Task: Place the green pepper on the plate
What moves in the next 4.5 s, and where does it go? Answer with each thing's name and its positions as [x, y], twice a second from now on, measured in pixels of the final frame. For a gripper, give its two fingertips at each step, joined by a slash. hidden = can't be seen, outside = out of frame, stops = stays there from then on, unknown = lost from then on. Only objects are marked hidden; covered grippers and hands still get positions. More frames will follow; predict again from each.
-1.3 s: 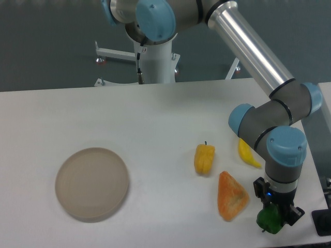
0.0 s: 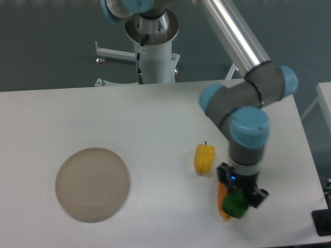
green bell pepper: [235, 203] [172, 190] [124, 183] [99, 182] [96, 183] stops
gripper: [246, 203]/[235, 196] [176, 190]/[165, 185] [127, 178]/[116, 175] [104, 181]/[93, 178] [104, 181]/[94, 178] [103, 182]/[93, 178] [102, 184]/[91, 180] [102, 184]/[90, 180] [108, 185]/[84, 177] [109, 181]/[83, 171]

